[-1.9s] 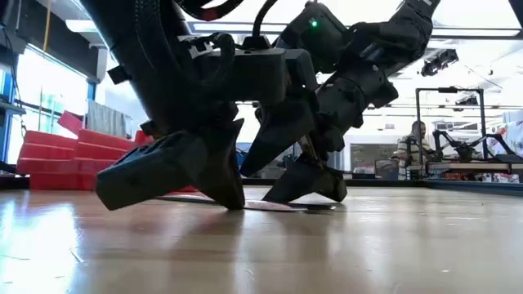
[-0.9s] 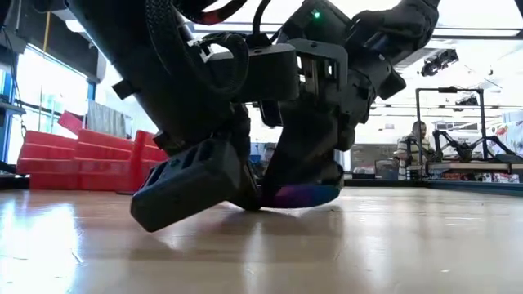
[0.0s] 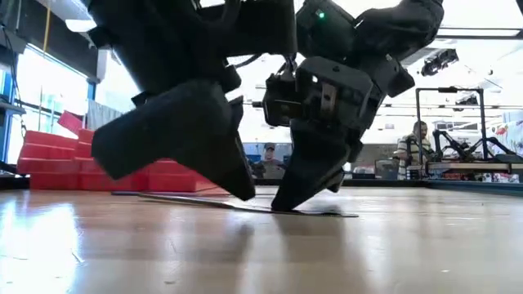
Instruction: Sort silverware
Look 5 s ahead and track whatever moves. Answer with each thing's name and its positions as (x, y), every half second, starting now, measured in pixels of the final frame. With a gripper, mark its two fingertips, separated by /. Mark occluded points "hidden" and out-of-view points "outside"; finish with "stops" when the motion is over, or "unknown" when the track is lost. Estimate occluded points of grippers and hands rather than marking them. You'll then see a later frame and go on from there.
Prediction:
iridescent table knife: (248, 207) (252, 210) (252, 210) (252, 210) (191, 211) (146, 217) (110, 215) (88, 210) (90, 210) (95, 212) (126, 210)
left gripper: (246, 198)/(253, 195) (234, 213)/(241, 211) (234, 215)/(242, 212) (256, 218)/(264, 215) (270, 219)/(278, 216) (225, 220)/(232, 216) (139, 217)/(147, 214) (47, 221)/(56, 217) (7, 228)/(19, 224) (25, 220)/(40, 218) (109, 218)/(122, 215)
right gripper: (275, 209)/(283, 207) (275, 211)/(283, 209) (275, 182)/(282, 210) (274, 182)/(282, 211) (263, 170)/(270, 205) (251, 163)/(258, 193) (248, 156)/(253, 182) (245, 146)/(247, 173) (241, 144)/(243, 172) (244, 158)/(250, 185) (224, 162)/(235, 197)

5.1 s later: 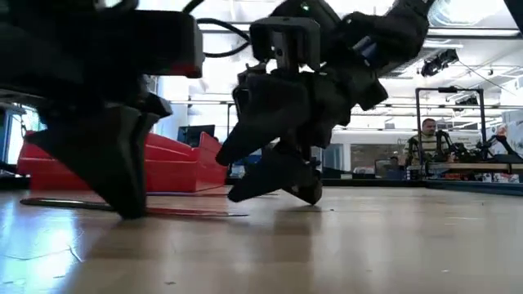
iridescent table knife: (134, 209) (131, 208) (131, 208) (127, 207) (124, 207) (121, 206) (121, 206) (123, 207) (123, 207) (156, 206) (173, 200)
left gripper: (129, 217)/(141, 215) (146, 216)/(158, 214) (146, 216)/(158, 214) (137, 217)/(149, 214) (128, 218)/(141, 215) (119, 218)/(132, 215) (115, 218)/(129, 215) (121, 216)/(133, 214) (139, 215)/(151, 212) (160, 214)/(169, 211) (171, 213)/(180, 210)
right gripper: (219, 162)/(231, 199) (210, 184)/(222, 207) (164, 182)/(178, 214) (172, 182)/(185, 210) (180, 182)/(191, 206) (188, 181)/(198, 203) (210, 191)/(221, 203) (211, 192)/(221, 207) (194, 190)/(207, 208) (184, 190)/(200, 207) (185, 194)/(202, 205)

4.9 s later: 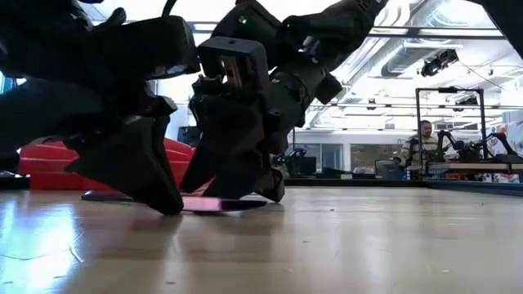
iridescent table knife: (174, 202) (167, 194) (132, 196) (138, 165) (145, 134) (159, 108) (199, 104) hidden hidden hidden hidden
left gripper: (170, 213)/(180, 210) (173, 212)/(183, 209) (80, 166)/(98, 163) (95, 151)/(109, 148) (110, 135)/(121, 133) (136, 122)/(143, 119) (189, 123)/(195, 121) (189, 148)/(196, 147) (189, 121)/(199, 118) (172, 128)/(182, 124) (172, 147)/(180, 144)
right gripper: (183, 190)/(201, 204) (193, 210)/(204, 207) (192, 211)/(203, 207) (236, 177)/(244, 174) (279, 144)/(285, 142) (313, 118)/(317, 116) (310, 122)/(315, 119) (309, 122)/(314, 120) (300, 128)/(306, 127) (266, 166)/(272, 167) (255, 189)/(264, 195)

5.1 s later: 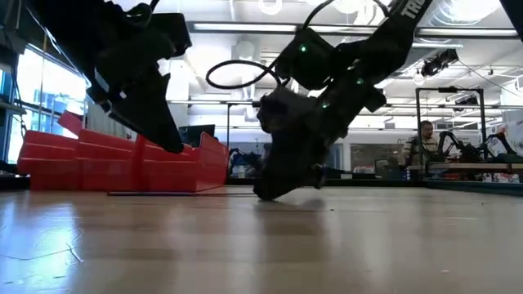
purple iridescent table knife: (190, 194) (190, 194) (189, 194) (166, 201) (154, 205) (152, 205) (151, 205) (150, 206) (182, 204) (215, 201) (227, 204)
left gripper: (174, 152)/(181, 149) (181, 136)/(187, 133) (182, 133)/(189, 130) (179, 139)/(185, 135) (159, 186)/(171, 180) (143, 216)/(158, 210) (137, 216)/(152, 209) (130, 216)/(145, 209) (191, 212)/(201, 208) (214, 211)/(222, 207) (219, 210)/(227, 207)
right gripper: (256, 192)/(266, 199) (244, 183)/(248, 188) (244, 190)/(249, 194) (237, 161)/(242, 165) (252, 171)/(259, 179) (263, 189)/(269, 201) (262, 185)/(266, 201) (261, 181)/(263, 200) (253, 179)/(261, 202) (246, 170)/(251, 198) (243, 179)/(250, 202)

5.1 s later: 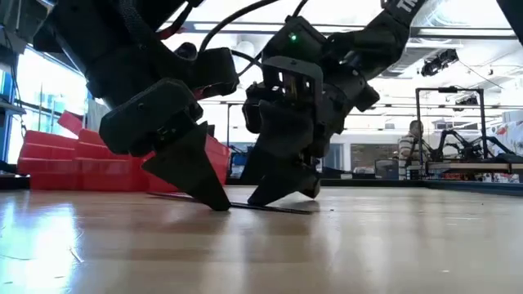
purple iridescent table knife: (230, 204) (221, 201) (221, 201) (224, 198) (224, 198) (224, 198) (225, 199) (225, 200) (223, 202) (215, 204) (192, 203)
left gripper: (221, 210)/(228, 207) (221, 210)/(228, 207) (221, 210)/(228, 207) (230, 210)/(239, 207) (235, 210)/(243, 207) stops
right gripper: (242, 181)/(250, 203) (235, 167)/(244, 194) (255, 180)/(262, 202) (221, 171)/(233, 200) (258, 178)/(266, 195) (261, 182)/(268, 199) (256, 181)/(265, 200) (250, 180)/(260, 201) (243, 178)/(253, 203) (235, 177)/(247, 205) (233, 180)/(245, 203)

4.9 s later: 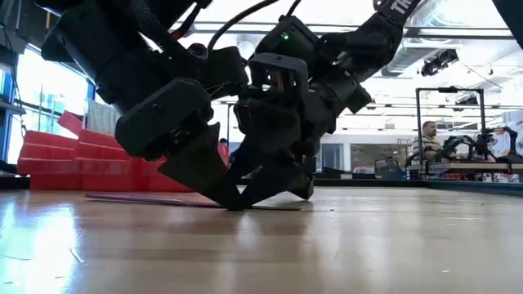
purple iridescent table knife: (193, 203) (191, 203) (191, 203) (199, 203) (197, 203) (170, 203) (168, 203) (181, 203) (202, 205) (218, 205) (230, 206)
left gripper: (235, 210)/(244, 207) (237, 210)/(245, 207) (238, 210)/(246, 207) (238, 210)/(246, 207) (240, 210)/(248, 207) (240, 210)/(248, 207) (232, 211)/(240, 208) (224, 212)/(232, 209) (221, 212)/(229, 209) (225, 212)/(233, 209) (230, 212)/(239, 209)
right gripper: (228, 179)/(241, 204) (237, 181)/(249, 203) (237, 179)/(249, 203) (239, 172)/(249, 204) (235, 172)/(244, 203) (261, 179)/(270, 202) (249, 181)/(257, 195) (245, 188)/(254, 198) (249, 188)/(258, 203) (261, 183)/(268, 206) (258, 184)/(266, 207)

